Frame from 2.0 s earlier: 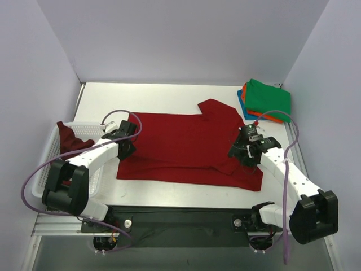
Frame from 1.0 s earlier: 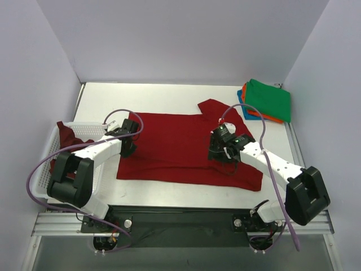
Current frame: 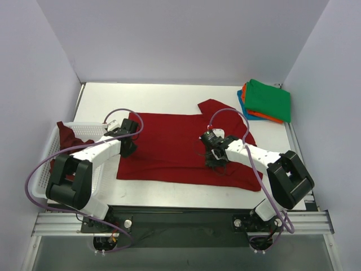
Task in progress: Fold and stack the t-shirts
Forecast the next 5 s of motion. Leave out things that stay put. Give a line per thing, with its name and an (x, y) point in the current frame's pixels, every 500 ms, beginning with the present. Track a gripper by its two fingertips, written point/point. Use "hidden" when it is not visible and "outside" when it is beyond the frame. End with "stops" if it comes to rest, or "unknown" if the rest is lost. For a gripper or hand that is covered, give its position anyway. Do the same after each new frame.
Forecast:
robot's left gripper: (128, 153)/(130, 152) (127, 156)/(131, 154) (129, 155)/(129, 155) (128, 152)/(128, 152) (127, 153)/(127, 153) (124, 155)/(128, 152) (130, 150)/(140, 144) (142, 144)/(152, 140) stops
robot's right gripper: (209, 165)/(214, 165) (210, 165)/(213, 165) (211, 165)/(212, 165) (213, 165)/(214, 165) (213, 164)/(215, 164) (208, 161)/(217, 162) (229, 166)/(237, 168) (227, 170)/(232, 173) (227, 168)/(229, 169) (220, 150)/(222, 151) (215, 144)/(226, 147)

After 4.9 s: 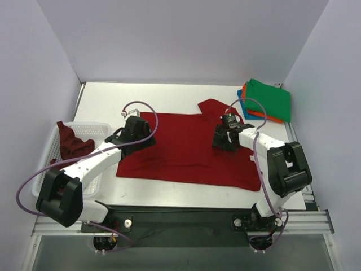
dark red t-shirt: (193, 148) (193, 148) (193, 147) (194, 153) (195, 156) stops
robot's left gripper: (144, 144)/(155, 141) (140, 156)/(151, 152) (138, 167)/(148, 162) (140, 179)/(150, 174) (135, 154)/(145, 147) (129, 119)/(136, 113) (132, 125)/(138, 121) (135, 124)/(135, 124) stops
robot's right gripper: (213, 146)/(223, 149) (229, 152)/(240, 158) (239, 165)/(250, 178) (249, 165)/(256, 180) (247, 149)/(258, 163) (235, 111)/(246, 118) (232, 107)/(243, 112) (229, 110)/(241, 114) (229, 111)/(240, 114) (232, 115)/(239, 117) (235, 117)/(236, 117)

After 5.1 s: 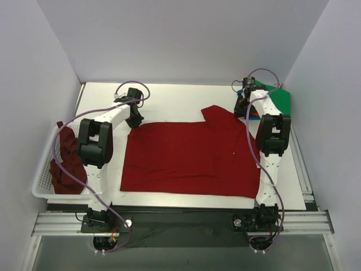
dark red t-shirt: (196, 156) (196, 156) (195, 158) (195, 163) (195, 167) stops
robot's left gripper: (136, 126)/(136, 126) (134, 121)/(134, 121) (132, 122)/(132, 122) (130, 128)/(130, 128) (128, 139)/(128, 139) (127, 141)/(127, 141) (127, 144)/(127, 144) (124, 152)/(130, 148) (130, 142)/(134, 140) (178, 133)/(186, 132) (208, 138)/(216, 139)
robot's right gripper: (235, 117)/(236, 117) (239, 113)/(240, 113) (245, 120)/(246, 121) (251, 134)/(252, 135) (252, 148)/(253, 148) (251, 153)/(252, 153) (251, 155)/(252, 155) (245, 160)/(254, 165) (239, 140)/(248, 144) (249, 138)/(257, 143) (244, 147)/(252, 152)

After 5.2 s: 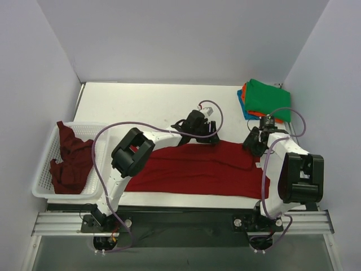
robot's left gripper: (211, 140)/(219, 141) (222, 141)/(223, 141) (219, 142)/(223, 142) (218, 144)/(218, 144) (220, 143)/(220, 143) (218, 145)/(222, 146) (217, 139)/(222, 140) (211, 146)/(217, 148) (214, 147)/(220, 148) (218, 146)/(222, 147) (218, 145)/(222, 146)
robot's right gripper: (244, 148)/(251, 153) (247, 149)/(249, 150) (247, 150)/(249, 151) (245, 152)/(247, 153) (247, 155)/(248, 156) (247, 158)/(249, 159) (247, 158)/(248, 159) (248, 159)/(249, 160) (247, 161)/(249, 162) stops

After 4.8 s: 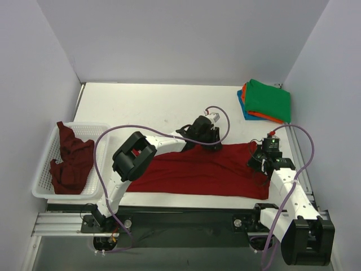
robot's left gripper: (218, 146)/(222, 147) (220, 146)/(223, 147) (218, 146)/(222, 147) (221, 148)/(221, 148) (220, 150)/(220, 150) (218, 155)/(218, 155) (210, 169)/(210, 169) (211, 168)/(211, 168) (210, 170)/(210, 170) (205, 171)/(207, 172) (196, 163)/(198, 164)
robot's right gripper: (247, 163)/(249, 164) (247, 163)/(249, 164) (247, 163)/(248, 164) (247, 163)/(248, 164) (247, 165)/(248, 166) (245, 172)/(246, 173) (242, 172)/(247, 177) (241, 172)/(247, 177) (239, 174)/(241, 176) (238, 182)/(241, 185) (236, 174)/(239, 177)

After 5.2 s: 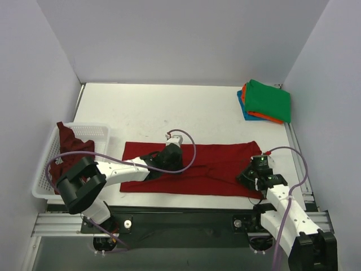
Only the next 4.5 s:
dark red t-shirt: (195, 169) (187, 167) (183, 165) (185, 163) (185, 163) (185, 159) (185, 146) (186, 139) stops
robot's left gripper: (182, 168)/(183, 168) (175, 174)/(176, 174) (183, 183)/(184, 183) (195, 162)/(201, 162) (178, 180)/(180, 180) (170, 193)/(172, 193) (179, 174)/(183, 174) (184, 165)/(190, 164) (184, 179)/(189, 179) (191, 183)/(191, 183)
robot's right gripper: (236, 178)/(239, 180) (233, 168)/(236, 171) (206, 136)/(210, 137) (197, 119)/(205, 120) (197, 127)/(205, 127) (193, 139)/(201, 139) (185, 117)/(195, 118) (195, 113)/(208, 115) (212, 164)/(221, 165) (215, 176)/(224, 177)

